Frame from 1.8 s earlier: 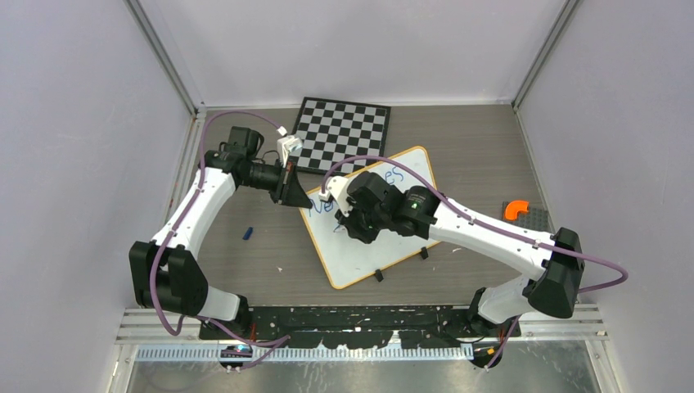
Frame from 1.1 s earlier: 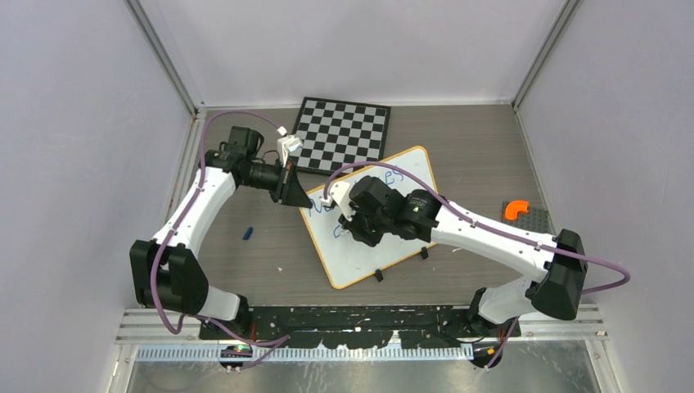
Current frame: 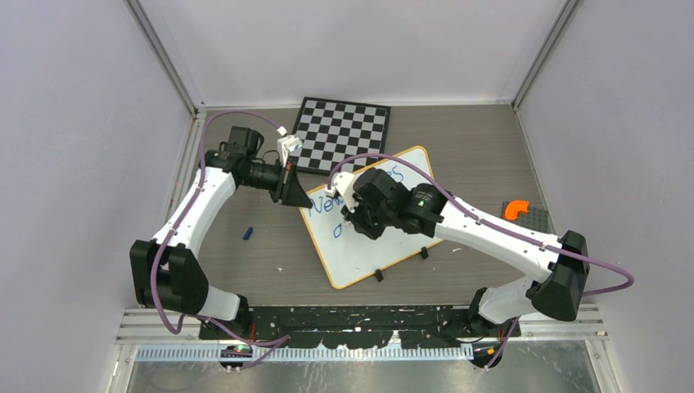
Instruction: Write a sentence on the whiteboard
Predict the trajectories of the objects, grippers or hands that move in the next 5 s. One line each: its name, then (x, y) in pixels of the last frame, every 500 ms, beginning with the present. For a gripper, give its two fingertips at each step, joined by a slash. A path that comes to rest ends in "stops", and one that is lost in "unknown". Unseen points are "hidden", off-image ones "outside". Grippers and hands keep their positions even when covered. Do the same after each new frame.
white marker pen: (356, 220) (363, 223) (363, 224) (363, 225) (366, 219) (367, 221) (369, 221) (372, 214) (376, 211) stops
robot's right gripper: (359, 227)/(361, 225) (367, 230)/(369, 227) (366, 224)/(368, 221) (369, 231)/(371, 228) (370, 222)/(372, 219) (373, 230)/(375, 227) (376, 226)/(377, 223) (376, 220)/(378, 217) (379, 217)/(381, 214) stops

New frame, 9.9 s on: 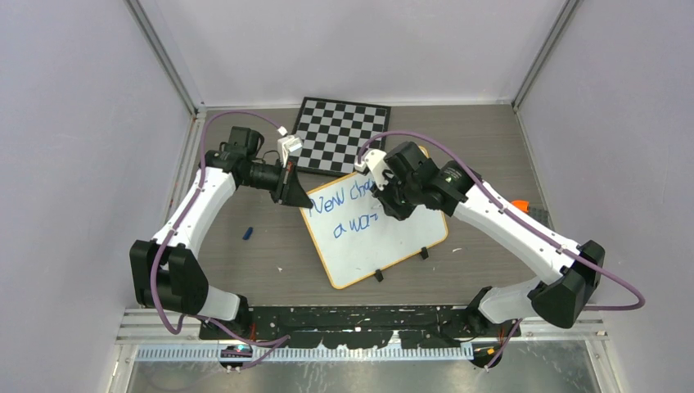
white marker pen: (386, 204) (389, 206) (392, 206) (395, 205) (397, 202) (395, 199) (398, 208) (402, 211) (404, 205) stops
robot's right gripper: (388, 211)/(390, 209) (389, 215)/(391, 212) (395, 211)/(397, 208) (396, 212)/(398, 209) (401, 210)/(403, 207) (397, 204)/(399, 202) (400, 214)/(402, 211) (405, 219)/(407, 217) (406, 209)/(408, 207) stops

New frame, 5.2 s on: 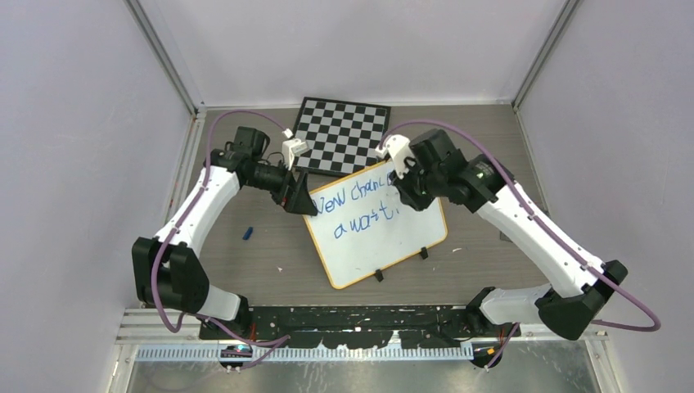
white marker pen: (404, 194) (411, 152) (418, 162) (420, 167) (420, 166) (420, 166) (420, 166) (414, 167) (395, 181) (387, 192) (384, 198)
blue marker cap: (248, 233) (248, 233) (248, 233) hidden hidden hidden hidden hidden (334, 206) (343, 213) (346, 211)
robot's left gripper: (306, 200)/(318, 211) (257, 170)/(274, 175) (233, 207)/(255, 219) (236, 225)/(254, 235) (243, 227)/(250, 231) (244, 233)/(249, 236) (240, 236)/(245, 240) (242, 199)/(243, 200) (312, 191)/(312, 193) (338, 214)/(338, 215) (342, 212)/(342, 214)
robot's right gripper: (405, 199)/(407, 197) (409, 155)/(412, 153) (418, 175)/(420, 173) (420, 175)/(423, 173) (421, 173)/(424, 172) (421, 173)/(424, 172) (421, 173)/(424, 172) (415, 175)/(418, 174) (398, 187)/(400, 186) (387, 200)/(388, 200) (382, 209)/(383, 208)

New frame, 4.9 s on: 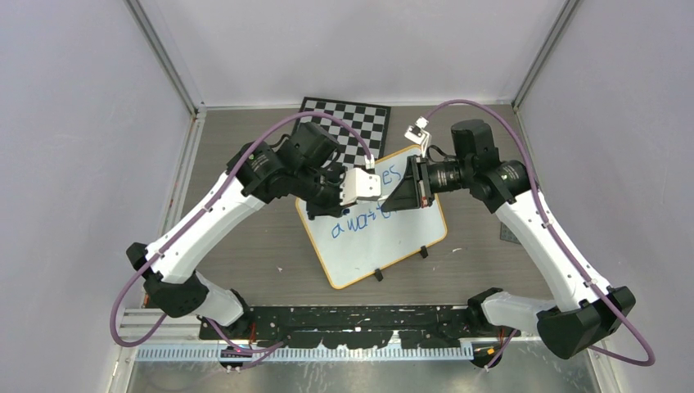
white marker pen: (384, 198) (383, 203) (382, 203) (381, 202) (380, 202) (377, 200) (368, 194) (364, 196) (365, 201) (365, 207) (361, 211)
blue marker cap: (346, 211) (348, 212) (351, 213) hidden hidden hidden (348, 195) (348, 200) (350, 205) (349, 212) (346, 218)
robot's left gripper: (342, 212)/(342, 214) (345, 212)/(345, 213) (348, 214)/(348, 216) (353, 212)/(353, 214) (360, 209)/(360, 210) (356, 208)/(356, 213) (336, 173)/(343, 198) (342, 199)/(346, 215) (352, 209)/(352, 210) (353, 216)/(353, 218) (348, 223)/(348, 225)
robot's right gripper: (382, 208)/(383, 208) (381, 215)/(382, 215) (381, 216)/(382, 215) (380, 216)/(381, 215) (377, 213)/(378, 212) (373, 214)/(374, 213) (372, 200)/(373, 200) (370, 205)/(371, 204) (369, 208)/(370, 208) (368, 215)/(369, 214) (363, 222)/(364, 221)

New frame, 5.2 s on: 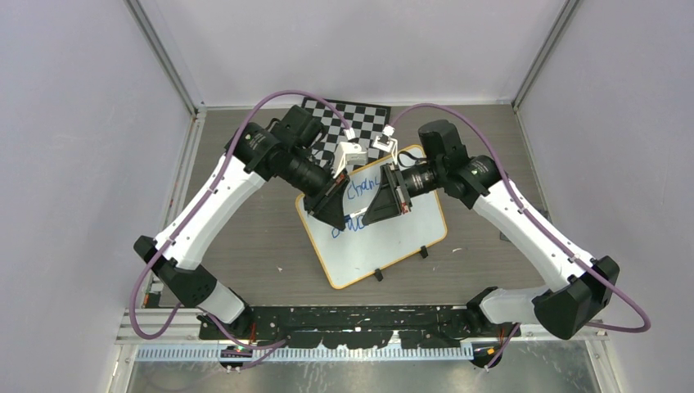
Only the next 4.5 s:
white marker pen: (360, 213) (327, 192) (295, 172) (262, 152) (255, 204) (258, 220) (261, 227) stops
blue marker cap: (345, 219) (314, 202) (284, 186) (254, 169) (245, 218) (248, 232) (252, 242) stops
robot's left gripper: (347, 224)/(347, 226) (349, 219)/(350, 221) (341, 200)/(341, 202) (258, 172)/(260, 173) (244, 226)/(246, 226) (247, 239)/(249, 239) (249, 241)/(254, 243) (243, 229)/(262, 240) (219, 157)/(248, 166) (211, 163)/(241, 164)
robot's right gripper: (361, 223)/(362, 223) (365, 215)/(366, 214) (389, 160)/(398, 157) (428, 149)/(442, 149) (441, 168)/(458, 170) (441, 174)/(458, 177) (441, 176)/(459, 178) (443, 177)/(462, 178) (482, 146)/(505, 149) (501, 160)/(523, 166)

